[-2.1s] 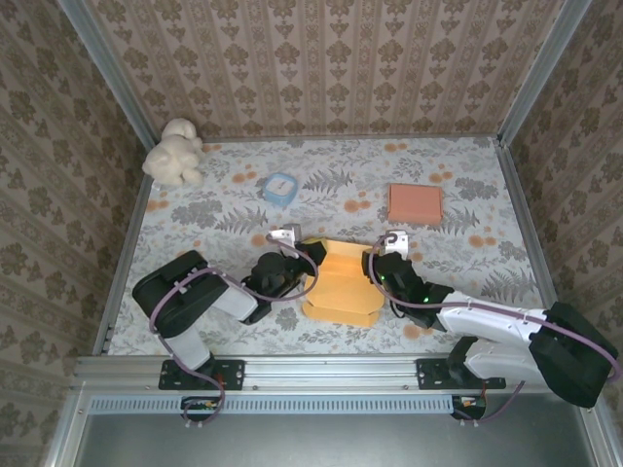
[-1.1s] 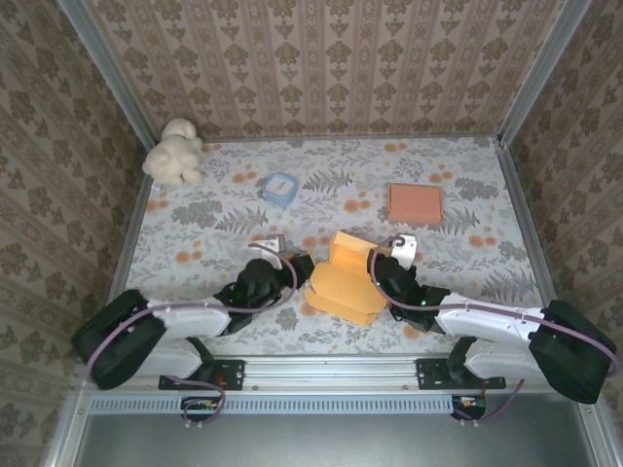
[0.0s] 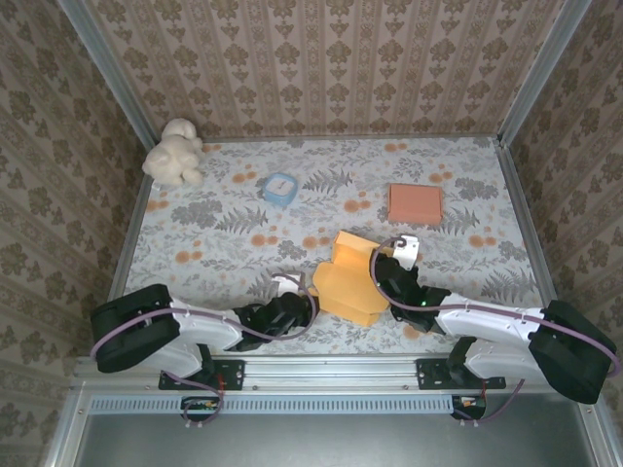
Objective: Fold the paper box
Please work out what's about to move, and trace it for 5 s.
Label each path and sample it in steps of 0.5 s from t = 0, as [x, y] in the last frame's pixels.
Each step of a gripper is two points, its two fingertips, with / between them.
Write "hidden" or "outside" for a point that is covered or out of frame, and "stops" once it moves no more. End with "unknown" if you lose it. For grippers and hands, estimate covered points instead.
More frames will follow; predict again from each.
yellow paper box: [350, 278] [354, 280] [359, 279] [323, 241] [300, 215] [313, 251] [311, 267] stops
robot's left gripper: [306, 298]/[315, 299] [319, 298]/[328, 298] [326, 294]/[326, 294] [277, 257]/[278, 257] [268, 228]/[268, 229] [296, 232]/[296, 232] [317, 236]/[315, 249] [301, 226]/[299, 248] [308, 223]/[305, 244] [307, 239]/[307, 239] [304, 241]/[304, 241]
robot's right gripper: [380, 250]/[398, 253] [383, 252]/[401, 255] [383, 252]/[404, 255] [394, 229]/[432, 227] [393, 239]/[433, 231] [402, 236]/[443, 230] [413, 232]/[455, 232] [407, 236]/[448, 233] [380, 250]/[416, 237] [367, 255]/[399, 237] [361, 254]/[394, 240]

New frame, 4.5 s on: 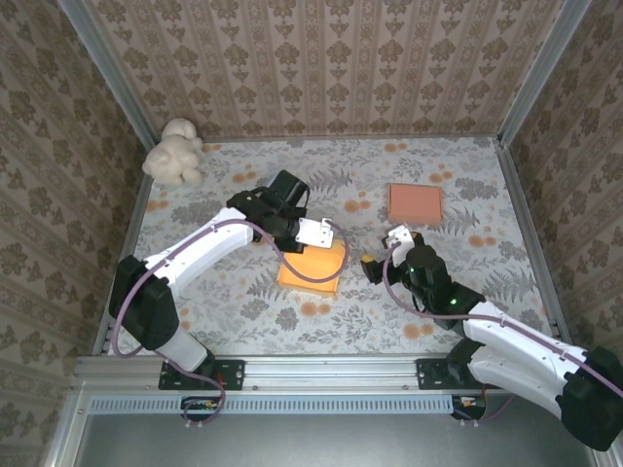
yellow paper box: [311, 266] [314, 266] [316, 267] [323, 271] [325, 279] [321, 274] [313, 269] [313, 268] [313, 267] [313, 266] [307, 267]
robot's left gripper: [307, 239]/[307, 239] [304, 241]/[304, 241] [309, 239]/[309, 240] [313, 246]/[313, 246] [319, 252]/[318, 253] [324, 246]/[322, 257] [311, 234]/[318, 255] [217, 231]/[240, 225] [246, 243]/[262, 229] [267, 247]/[282, 234] [239, 237]/[253, 219]
robot's right gripper: [367, 255]/[399, 237] [362, 254]/[394, 240] [351, 262]/[380, 246] [345, 264]/[355, 253] [345, 273]/[352, 262] [345, 271]/[352, 260] [346, 269]/[354, 257] [349, 259]/[359, 248] [343, 254]/[354, 244] [340, 256]/[351, 246] [338, 258]/[348, 248]

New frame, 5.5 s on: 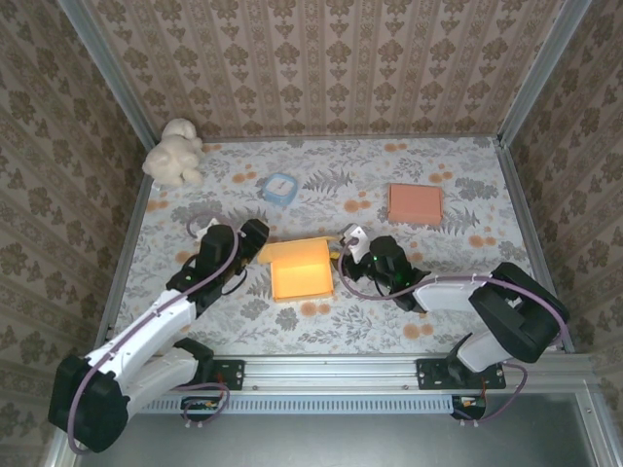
yellow paper box: [301, 269] [302, 270] [299, 270] [297, 270] [293, 271] [291, 271] [290, 271] [290, 271] [297, 270] [311, 268] [334, 260]
robot's left gripper: [247, 247]/[262, 228] [267, 255]/[282, 237] [271, 254]/[281, 242] [262, 266]/[272, 256] [256, 268]/[265, 259] [253, 271]/[262, 262] [250, 274]/[263, 263] [238, 280]/[257, 267] [248, 278]/[269, 269] [275, 259]/[286, 257] [307, 248]/[316, 248]
robot's right gripper: [332, 254]/[343, 243] [325, 257]/[336, 247] [321, 265]/[330, 253] [328, 273]/[337, 262] [335, 271]/[348, 261] [332, 258]/[353, 249] [304, 264]/[326, 255] [309, 271]/[330, 262] [316, 269]/[338, 262] [322, 271]/[343, 265] [352, 256]/[373, 255]

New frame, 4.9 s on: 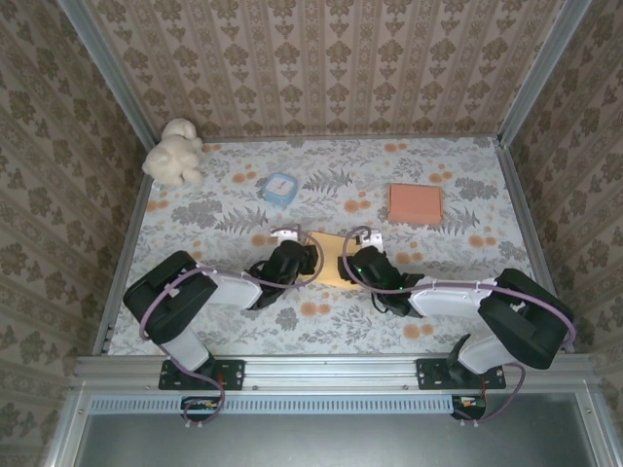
yellow paper box: [331, 260] [344, 261] [346, 261] [346, 261] [346, 260] [346, 260] [347, 260] [344, 258] [344, 258] [343, 259] [338, 265]
robot's left gripper: [302, 249]/[311, 248] [316, 248]/[325, 249] [298, 252]/[323, 245] [297, 257]/[328, 242] [302, 268]/[331, 253] [302, 269]/[330, 254] [307, 268]/[335, 254] [305, 268]/[335, 252] [308, 270]/[334, 253] [309, 276]/[336, 259] [308, 270]/[333, 252]
robot's right gripper: [344, 257]/[366, 255] [358, 252]/[379, 253] [356, 250]/[376, 251] [356, 250]/[376, 251] [356, 250]/[376, 251] [354, 249]/[374, 250] [354, 248]/[373, 249] [353, 248]/[372, 249] [352, 247]/[371, 248] [351, 246]/[369, 248] [350, 256]/[365, 258]

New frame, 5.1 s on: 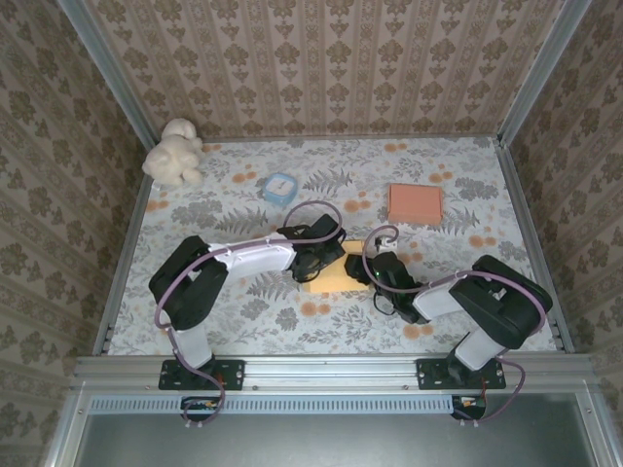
yellow paper box: [337, 267] [343, 254] [351, 255] [350, 259] [348, 258] [347, 257] [348, 258] [349, 258] [352, 259] stops
robot's left gripper: [307, 269]/[332, 252] [313, 246]/[338, 236] [329, 236]/[349, 235] [335, 233]/[353, 232] [307, 217]/[335, 214] [302, 238]/[330, 234] [315, 253]/[342, 246] [311, 260]/[340, 251] [315, 267]/[343, 256] [322, 274]/[347, 261] [323, 273]/[347, 260]
robot's right gripper: [349, 258]/[364, 261] [357, 254]/[377, 255] [370, 240]/[391, 241] [369, 250]/[387, 252] stops

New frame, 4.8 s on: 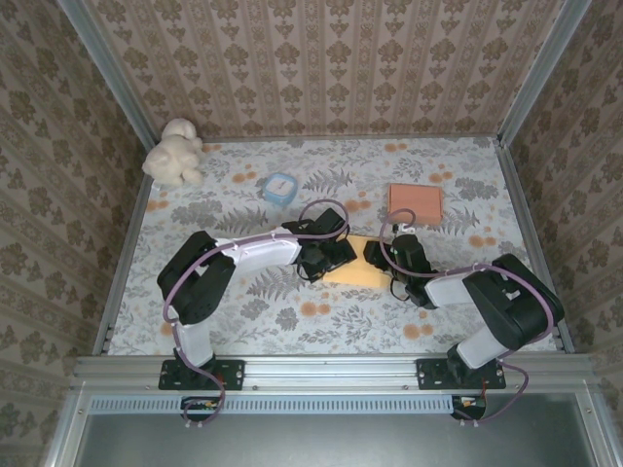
yellow paper box: [355, 260] [355, 257] [355, 255] [354, 254] [353, 253] [352, 252] [352, 252] [351, 250] [347, 247] [344, 242] [341, 241]
robot's left gripper: [323, 274]/[347, 260] [325, 271]/[348, 258] [325, 270]/[347, 256] [323, 268]/[346, 254] [323, 268]/[345, 254] [323, 268]/[345, 254] [323, 268]/[345, 254] [322, 266]/[344, 252] [321, 265]/[343, 251] [319, 262]/[340, 247] [318, 261]/[339, 246]
robot's right gripper: [368, 246]/[384, 249] [371, 257]/[388, 259] [378, 268]/[395, 269] [372, 270]/[387, 271] [366, 273]/[379, 273] [369, 272]/[380, 272] [370, 271]/[380, 271] [369, 269]/[379, 269] [368, 263]/[378, 263] [361, 259]/[375, 258] [359, 258]/[374, 257]

